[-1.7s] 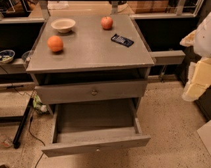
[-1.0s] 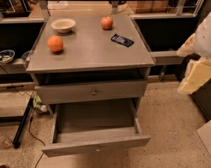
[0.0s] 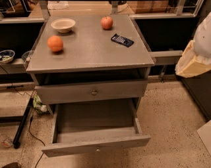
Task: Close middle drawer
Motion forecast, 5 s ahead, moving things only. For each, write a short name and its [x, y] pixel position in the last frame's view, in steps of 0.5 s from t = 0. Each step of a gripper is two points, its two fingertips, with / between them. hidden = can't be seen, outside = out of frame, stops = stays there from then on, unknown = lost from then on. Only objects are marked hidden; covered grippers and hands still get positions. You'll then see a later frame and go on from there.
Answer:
robot gripper: [177, 73]/[176, 70] [177, 71]/[176, 67] [176, 75]/[176, 71] [173, 86]/[172, 82] [168, 96]/[168, 93] [165, 105]/[164, 101] [162, 110]/[162, 107] [160, 118]/[160, 115] [155, 128]/[155, 126] [150, 135]/[150, 133] [145, 137]/[146, 135]

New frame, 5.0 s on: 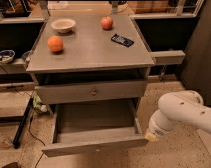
robot gripper: [145, 137]/[146, 135] [145, 142]/[146, 140] [145, 149]/[145, 146] [142, 157]/[143, 154] [141, 159]/[142, 157] [139, 157]/[140, 155] [135, 154]/[136, 152] [134, 154]/[135, 152] [131, 153]/[132, 151] [128, 151]/[129, 149] [127, 148]/[128, 146]

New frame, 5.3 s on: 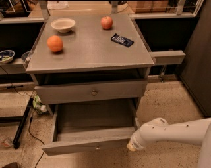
gray wooden drawer: [96, 126] [96, 126] [96, 126] [96, 124] [96, 123] [96, 123] [96, 123] [96, 123] [95, 123] [95, 122] [95, 121]
robot gripper: [127, 147]/[128, 145] [126, 147]/[128, 145] [125, 149]/[128, 144] [123, 155]/[129, 140] [121, 160]/[131, 136] [123, 154]/[129, 140] [126, 147]/[127, 145] [125, 143]/[126, 141] [124, 141]/[125, 139] [123, 140]/[124, 138] [121, 139]/[122, 137]

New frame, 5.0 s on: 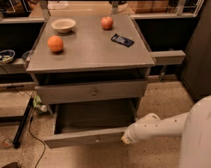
gray wooden drawer: [95, 121] [95, 120] [95, 119] [95, 119] [95, 118] [95, 117] [95, 116] [95, 116] [95, 115] stops
robot gripper: [121, 139]/[122, 137] [121, 138]/[122, 136] [120, 137]/[121, 135] [120, 136]/[121, 134] [119, 135]/[120, 133] [118, 134]/[119, 133] [117, 133]/[118, 132] [117, 133]/[118, 131] [116, 132]/[117, 131] [115, 132]/[116, 130] [115, 131]/[116, 129]

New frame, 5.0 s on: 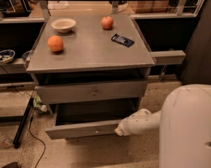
robot gripper: [115, 131]/[116, 129] [114, 131]/[115, 129] [113, 130]/[114, 129] [112, 132]/[115, 127] [111, 134]/[116, 126] [109, 137]/[117, 124] [106, 142]/[119, 121] [110, 136]/[116, 125] [112, 132]/[115, 128] [114, 129]/[115, 128] [114, 128]/[115, 126]

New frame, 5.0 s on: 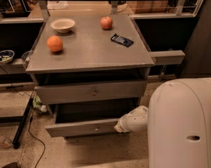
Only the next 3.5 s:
gray wooden drawer: [95, 113] [95, 111] [95, 109] [95, 108] [95, 105] [95, 105] stops
robot gripper: [114, 128]/[115, 126] [114, 126]/[115, 124] [113, 122]/[114, 121] [113, 121]/[114, 120] [112, 118]/[113, 116] [112, 117]/[113, 116] [111, 115]/[112, 113] [111, 115]/[113, 113]

